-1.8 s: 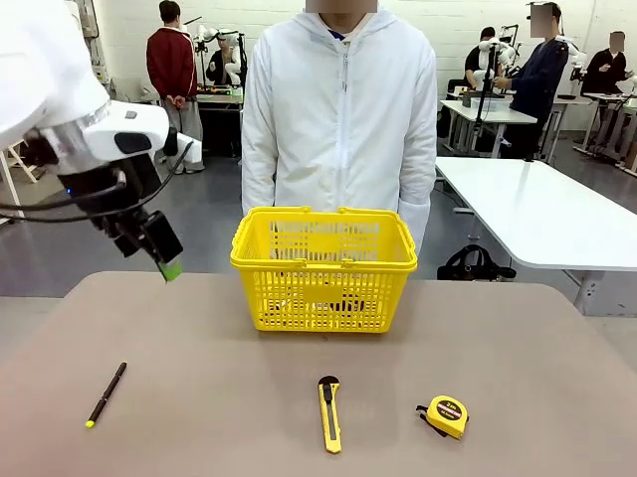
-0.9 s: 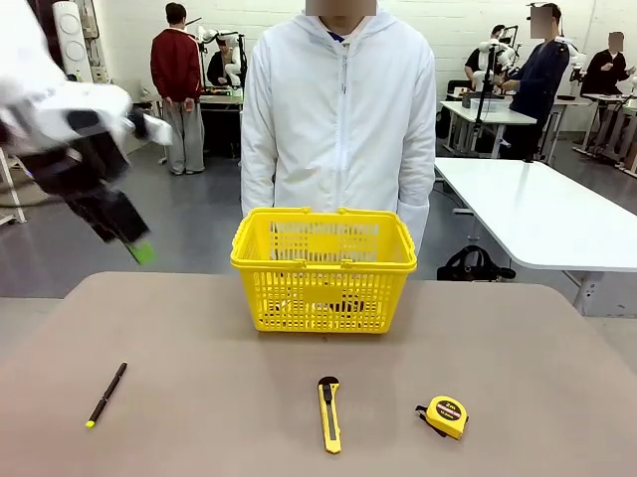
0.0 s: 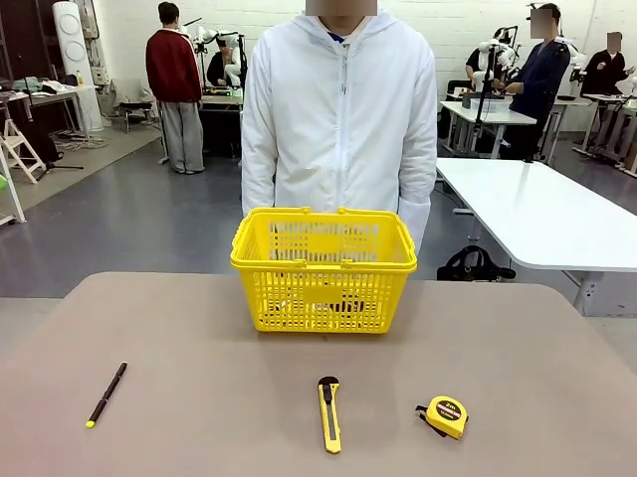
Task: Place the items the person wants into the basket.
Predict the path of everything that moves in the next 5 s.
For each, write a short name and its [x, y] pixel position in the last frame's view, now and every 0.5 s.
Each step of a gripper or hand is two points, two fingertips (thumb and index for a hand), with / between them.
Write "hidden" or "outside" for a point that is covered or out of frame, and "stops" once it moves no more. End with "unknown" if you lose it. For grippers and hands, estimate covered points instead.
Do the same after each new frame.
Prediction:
hand on the right: outside [373, 194]/[376, 205] [429, 246]/[446, 275] [424, 302]/[441, 334] [425, 299]/[443, 331] [424, 298]/[441, 330] stops
robot's right gripper: outside outside outside outside outside [557, 261]/[528, 277] [520, 299]/[493, 322] [520, 298]/[492, 321] [498, 316]/[473, 344] [470, 363]/[450, 396] [447, 379]/[432, 415]

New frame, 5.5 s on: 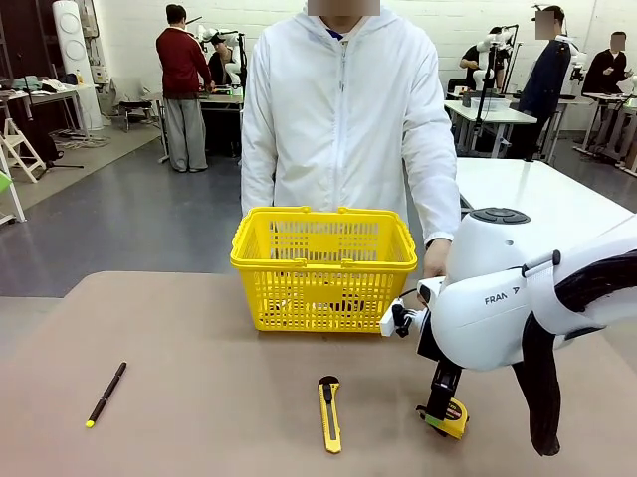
yellow tape measure: [448, 416] [448, 416] [449, 418] [479, 374] [461, 276] [373, 218] [349, 232] [342, 263] [336, 289] stops
hand on the right: [421, 300]/[437, 332] [421, 300]/[437, 332] [427, 289]/[441, 319] outside outside outside outside outside outside outside outside
robot's right gripper: [444, 385]/[431, 422] [447, 401]/[437, 429] [448, 411]/[443, 427] [468, 382]/[457, 406] [472, 240]/[457, 260] [370, 196]/[355, 211] [347, 235]/[336, 249] [346, 253]/[336, 266] [349, 246]/[336, 264] [349, 244]/[336, 264] [422, 202]/[404, 225]

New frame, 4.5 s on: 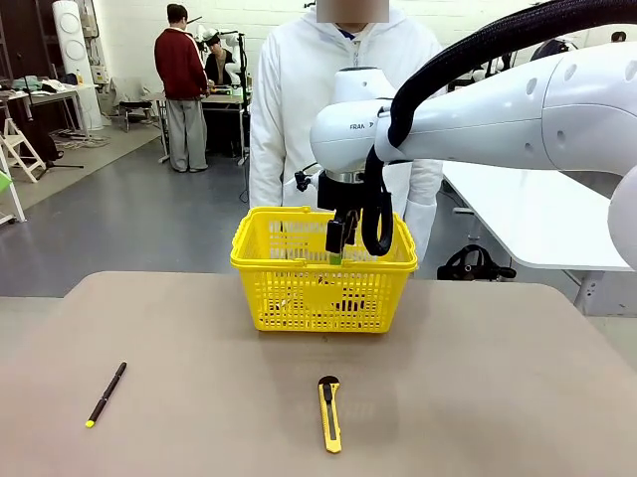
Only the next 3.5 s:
robot's right gripper: [349, 244]/[336, 264] [422, 202]/[404, 225] [577, 254]/[550, 286] [605, 283]/[578, 317] [619, 267]/[594, 297] outside outside outside

